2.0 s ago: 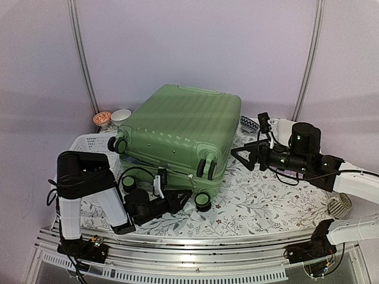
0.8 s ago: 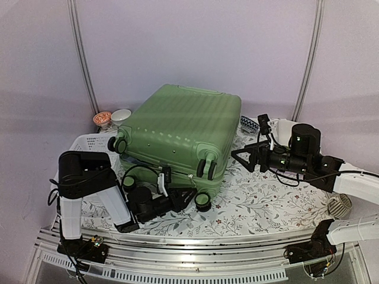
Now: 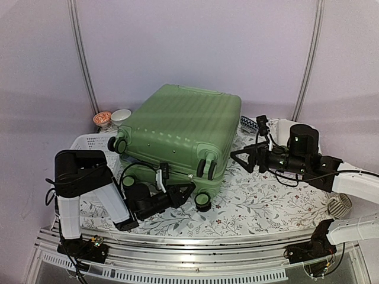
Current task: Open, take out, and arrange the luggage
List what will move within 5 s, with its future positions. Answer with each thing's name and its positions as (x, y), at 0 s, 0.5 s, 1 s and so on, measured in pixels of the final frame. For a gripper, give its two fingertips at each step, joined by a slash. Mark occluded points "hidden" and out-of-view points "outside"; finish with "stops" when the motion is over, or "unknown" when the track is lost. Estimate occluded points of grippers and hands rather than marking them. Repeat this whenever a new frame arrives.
robot's left gripper: (191, 184)/(194, 184) (192, 185)/(194, 185) (187, 185)/(194, 184) (187, 185)/(194, 184) (188, 185)/(194, 184) (190, 184)/(195, 183) (193, 183)/(197, 182) (196, 182)/(197, 182) (199, 183)/(199, 183) (217, 188)/(217, 188) (216, 189)/(217, 189)
robot's right gripper: (231, 155)/(243, 150) (229, 157)/(242, 152) (229, 157)/(242, 152) (227, 157)/(240, 152) (226, 158)/(239, 153) (226, 158)/(239, 153) (225, 158)/(238, 153) (223, 162)/(236, 157) (220, 169)/(233, 167) (214, 172)/(224, 171) (225, 183)/(232, 182)

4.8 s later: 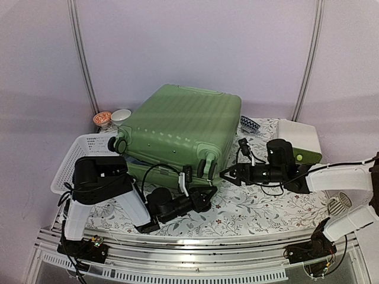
robot's left gripper: (216, 189)/(217, 189) (217, 190)/(219, 190) (200, 198)/(209, 201) (190, 187)/(200, 189) (178, 180)/(191, 183) (172, 179)/(186, 183) (171, 180)/(186, 185) (186, 163)/(212, 171) (196, 163)/(220, 172) (199, 165)/(216, 172) (197, 165)/(216, 172)
robot's right gripper: (220, 175)/(230, 174) (223, 186)/(227, 184) (222, 184)/(226, 183) (218, 189)/(222, 188) (211, 193)/(215, 191) (206, 190)/(208, 188) (207, 187)/(208, 187) (221, 186)/(221, 186) (226, 183)/(226, 183) (232, 173)/(233, 173) (230, 168)/(233, 167)

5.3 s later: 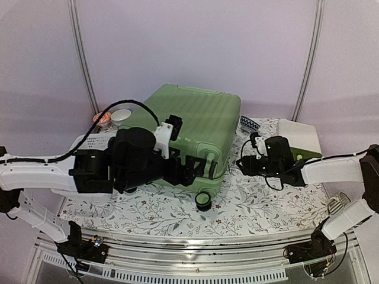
green hard-shell suitcase: (179, 140) (179, 140) (179, 140) (179, 140) (179, 140) (179, 140) (179, 140) (187, 141) (198, 142) stops
robot's left gripper: (179, 152)/(204, 161) (115, 135)/(138, 133) (89, 136)/(108, 128) (85, 140)/(104, 130) (92, 140)/(111, 131) (104, 131)/(121, 123) (119, 125)/(133, 118) (128, 139)/(144, 134) (142, 154)/(159, 151) (123, 153)/(141, 149) (127, 157)/(143, 154)
robot's right gripper: (236, 163)/(248, 161) (241, 150)/(261, 151) (249, 142)/(269, 145) (247, 143)/(268, 146) (242, 145)/(263, 147) (240, 143)/(260, 145) (234, 143)/(255, 145) (249, 142)/(271, 146) (259, 135)/(282, 138) (263, 127)/(287, 131) (259, 126)/(280, 132)

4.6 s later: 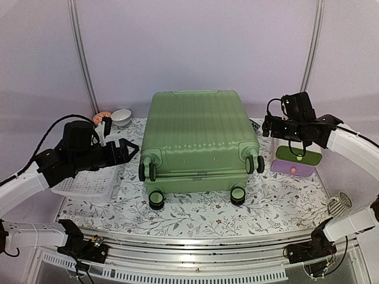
green hard-shell suitcase: (199, 142) (199, 142) (199, 142) (200, 142) (204, 143) (212, 145) (218, 147) stops
robot's left gripper: (121, 153)/(139, 149) (129, 156)/(144, 153) (136, 149)/(151, 146) (144, 151)/(156, 146) (153, 157)/(169, 155) (186, 178)/(204, 182) (153, 158)/(167, 156) (140, 162)/(154, 159) (140, 162)/(153, 159) (139, 164)/(153, 163) (125, 140)/(141, 136)
robot's right gripper: (263, 126)/(287, 130) (257, 124)/(278, 129) (241, 115)/(259, 121) (233, 123)/(247, 129) (235, 123)/(250, 126) (251, 119)/(272, 120) (254, 107)/(276, 109) (241, 110)/(259, 110) (206, 122)/(223, 116) (240, 120)/(259, 116) (252, 150)/(270, 154)

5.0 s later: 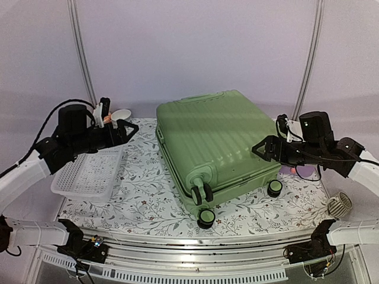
green hard-shell suitcase: (218, 147) (218, 147) (218, 147) (219, 146) (218, 146) (216, 144) (213, 142) (211, 138) stops
robot's left gripper: (122, 133)/(138, 128) (141, 112)/(154, 107) (159, 109)/(168, 104) (163, 105)/(171, 100) (158, 111)/(165, 107) (141, 132)/(146, 130) (121, 135)/(130, 134) (118, 138)/(130, 136) (126, 125)/(140, 122) (138, 101)/(151, 97) (153, 98)/(163, 95)
robot's right gripper: (253, 149)/(270, 155) (272, 151)/(290, 167) (267, 151)/(284, 167) (256, 145)/(271, 160) (245, 151)/(259, 163) (218, 160)/(233, 170) (235, 148)/(252, 159) (239, 135)/(255, 145) (248, 130)/(265, 137) (257, 98)/(276, 105) (259, 104)/(276, 110)

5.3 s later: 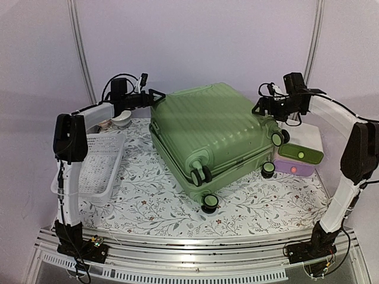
green hard-shell suitcase: (210, 137) (204, 144) (197, 150) (192, 149) (186, 147) (182, 146) stops
robot's left gripper: (159, 99)/(166, 97) (150, 109)/(156, 108) (132, 127)/(141, 126) (117, 124)/(129, 126) (102, 126)/(116, 127) (103, 136)/(117, 137) (103, 140)/(116, 139) (107, 149)/(119, 148) (110, 152)/(122, 151) stops
robot's right gripper: (252, 112)/(267, 116) (246, 114)/(261, 116) (235, 114)/(252, 114) (258, 127)/(276, 130) (239, 145)/(253, 153) (225, 122)/(238, 129) (229, 115)/(246, 114) (231, 149)/(246, 138) (242, 175)/(256, 165) (231, 186)/(242, 174) (224, 187)/(235, 171)

